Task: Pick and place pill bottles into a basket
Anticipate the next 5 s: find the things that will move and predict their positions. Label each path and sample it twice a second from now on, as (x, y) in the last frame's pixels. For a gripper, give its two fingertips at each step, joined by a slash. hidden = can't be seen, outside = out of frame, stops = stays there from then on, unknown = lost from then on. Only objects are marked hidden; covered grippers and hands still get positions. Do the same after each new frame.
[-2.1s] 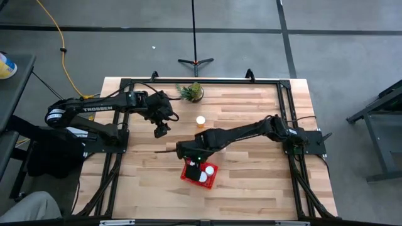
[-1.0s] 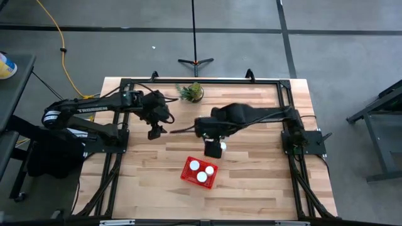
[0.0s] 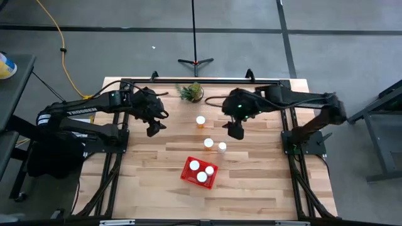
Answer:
robot's left gripper: (164, 118)/(166, 128) (168, 114)/(171, 124) (168, 113)/(171, 122) (170, 114)/(173, 123) (171, 115)/(174, 124) (171, 115)/(174, 125) stops
robot's right gripper: (223, 127)/(225, 116) (226, 135)/(229, 125) (227, 141)/(229, 132) (218, 144)/(221, 136) (212, 145)/(215, 137) (209, 149)/(212, 141) (207, 150)/(210, 142) (204, 148)/(207, 140) (205, 149)/(208, 141) (203, 153)/(206, 144) (202, 155)/(206, 146)

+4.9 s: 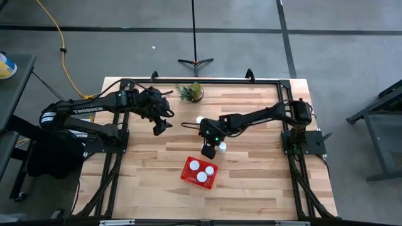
orange pill bottle with white cap: (207, 148) (207, 148) (206, 147) (201, 144) (197, 153) (195, 163) (193, 172) hidden hidden hidden hidden
robot's right gripper: (202, 154)/(206, 146) (202, 154)/(205, 147) (202, 154)/(204, 148) (198, 146)/(200, 139) (193, 156)/(196, 148) (191, 168)/(194, 160) (188, 180)/(191, 171) (189, 178)/(192, 169) (191, 181)/(194, 173) (197, 185)/(200, 177) (195, 187)/(199, 177)

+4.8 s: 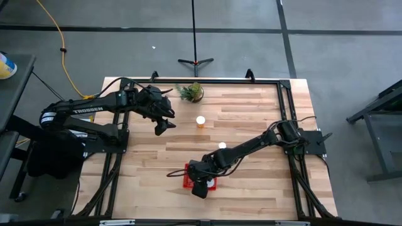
white-capped pill bottle: hidden hidden (197, 170) (196, 169) (196, 169) (196, 169) hidden hidden hidden hidden (202, 164)
robot's right gripper: (196, 187)/(199, 178) (197, 188)/(200, 178) (193, 178)/(196, 168) (191, 174)/(194, 165) (190, 175)/(194, 166) (192, 175)/(196, 167) (196, 175)/(199, 168) (201, 172)/(204, 165) (202, 172)/(205, 163) stops

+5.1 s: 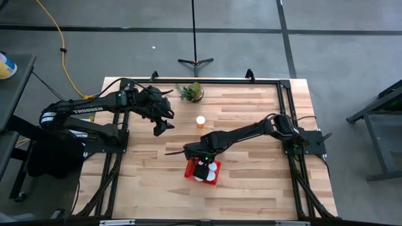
robot's right gripper: (201, 170)/(205, 160) (199, 163)/(203, 153) (194, 146)/(199, 136) (211, 141)/(215, 130) (215, 147)/(221, 138) (220, 150)/(225, 141) (219, 151)/(225, 142) (218, 154)/(223, 145) (219, 152)/(222, 147) (219, 151)/(222, 145) (210, 147)/(214, 140)

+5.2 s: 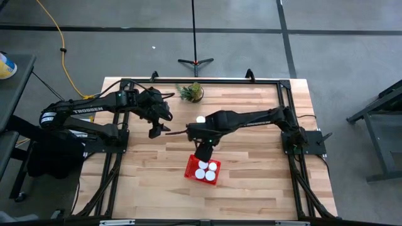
robot's left gripper: (171, 120)/(170, 131) (173, 119)/(172, 130) (173, 119)/(173, 129) (173, 118)/(173, 129) (173, 118)/(173, 129) (173, 119)/(173, 130) (173, 119)/(173, 130) (172, 119)/(172, 130) (169, 110)/(170, 120) (168, 108)/(170, 117) (159, 110)/(161, 119)
robot's right gripper: (205, 148)/(209, 142) (200, 154)/(203, 147) (197, 155)/(201, 149) (197, 161)/(200, 155) (197, 166)/(200, 160) (194, 165)/(199, 155) (194, 159)/(199, 149) (202, 143)/(206, 133) (207, 127)/(210, 116) (213, 120)/(216, 109) (212, 120)/(215, 109)

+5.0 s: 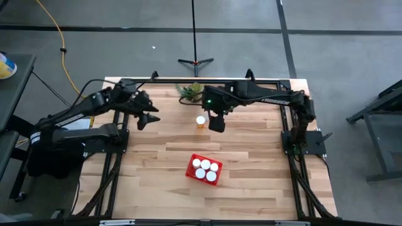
robot's left gripper: (159, 110)/(161, 119) (155, 111)/(157, 120) (155, 111)/(157, 120) (155, 111)/(157, 120) (155, 111)/(157, 120) (154, 113)/(156, 121) stops
robot's right gripper: (212, 120)/(215, 109) (206, 120)/(210, 111) (203, 122)/(208, 114) (200, 125)/(207, 115) (198, 122)/(204, 113) (195, 124)/(202, 115) (190, 121)/(198, 113) (193, 129)/(201, 120) (196, 129)/(202, 121) (197, 127)/(201, 122) (198, 130)/(201, 125)

